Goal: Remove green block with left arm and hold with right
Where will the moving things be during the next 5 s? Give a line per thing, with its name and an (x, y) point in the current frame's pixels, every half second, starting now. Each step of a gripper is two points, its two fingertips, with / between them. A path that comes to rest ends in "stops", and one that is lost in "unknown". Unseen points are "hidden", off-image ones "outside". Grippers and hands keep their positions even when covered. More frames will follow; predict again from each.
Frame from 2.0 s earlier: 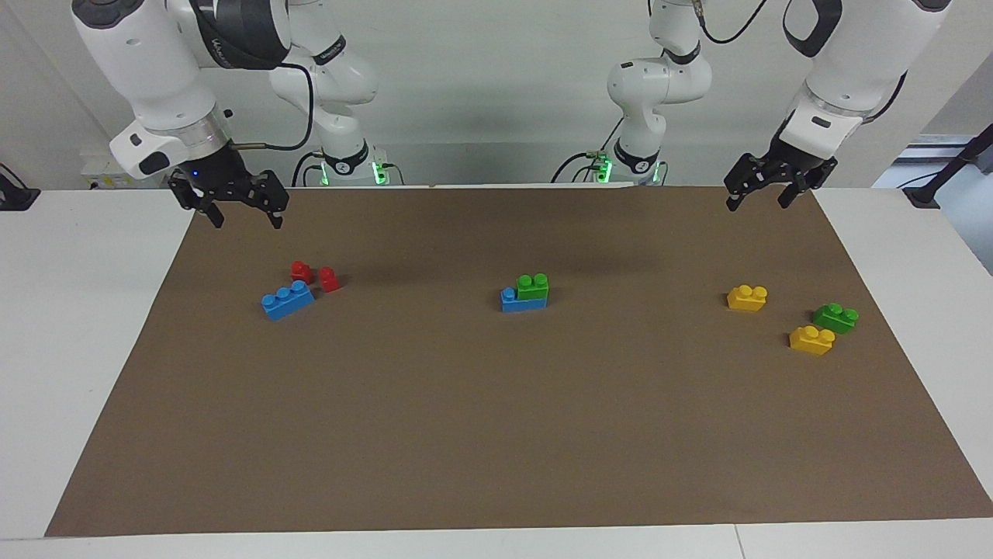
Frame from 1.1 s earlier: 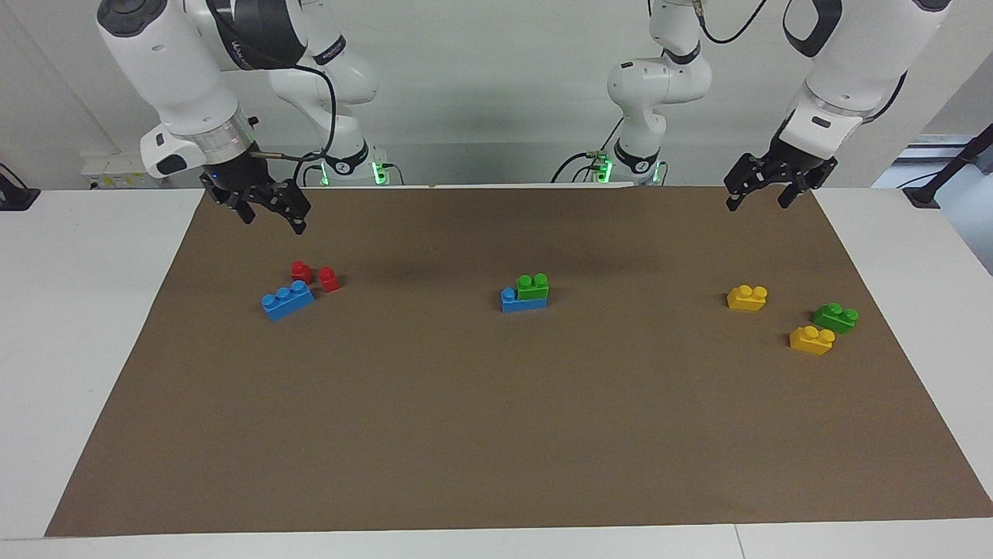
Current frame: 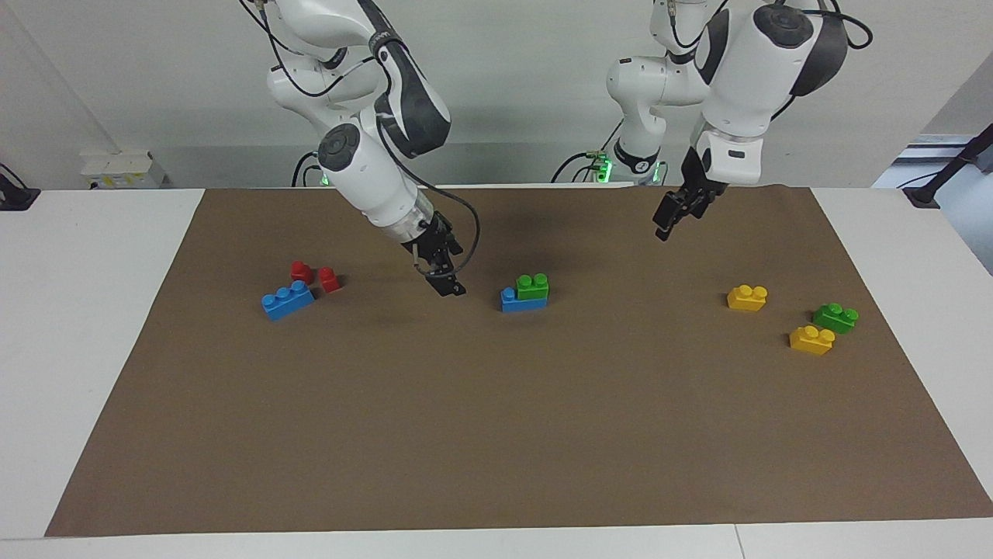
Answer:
green block: (532, 286) (532, 286) (532, 286) (532, 287) (532, 289) (531, 290) (531, 290) (563, 284) (629, 274) (700, 274) (724, 318)
long blue block: (523, 300) (523, 300) (523, 300) (523, 300) (523, 301) (523, 303) (523, 303) (497, 305) (443, 310) (343, 317) (319, 325)
robot's left gripper: (666, 237)/(698, 217) (599, 252)/(610, 221) (572, 283)/(563, 250) (553, 293)/(541, 261) (547, 302)/(535, 271) (547, 304)/(534, 273) (538, 299)/(533, 287) (543, 292)/(538, 281) (632, 270)/(629, 257) (708, 285)/(709, 272) (734, 329)/(735, 316)
robot's right gripper: (457, 255)/(459, 292) (479, 264)/(482, 300) (492, 276)/(494, 310) (505, 281)/(509, 313) (510, 293)/(512, 314) (510, 299)/(511, 311) (510, 299)/(511, 311) (511, 300)/(513, 312) (485, 304)/(486, 317) (327, 318)/(328, 331) (307, 327)/(307, 340)

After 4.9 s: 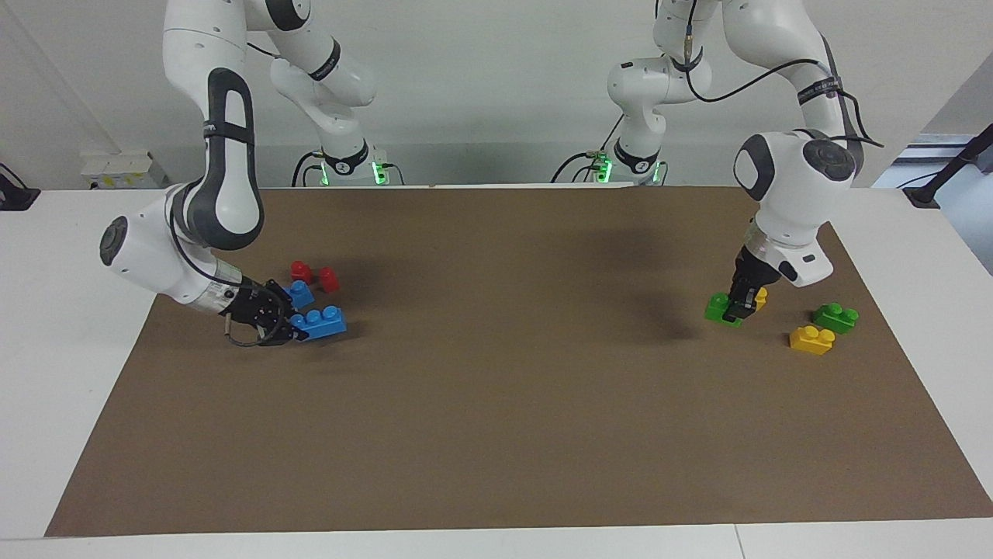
green block: (725, 309) (723, 345) stops
robot's left gripper: (731, 318)/(732, 306) (731, 353)/(732, 341) (730, 361)/(731, 348) (734, 372)/(738, 339) (767, 345)/(783, 312) (777, 259)/(817, 243) (761, 215)/(811, 208) (752, 212)/(801, 205) stops
robot's right gripper: (306, 323)/(306, 336) (310, 332)/(311, 345) (308, 325)/(309, 351) (306, 303)/(311, 338) (257, 252)/(280, 277) (211, 214)/(260, 221) (240, 218)/(294, 221) (245, 223)/(300, 224) (229, 228)/(285, 226) (224, 228)/(280, 227) (218, 226)/(273, 226)

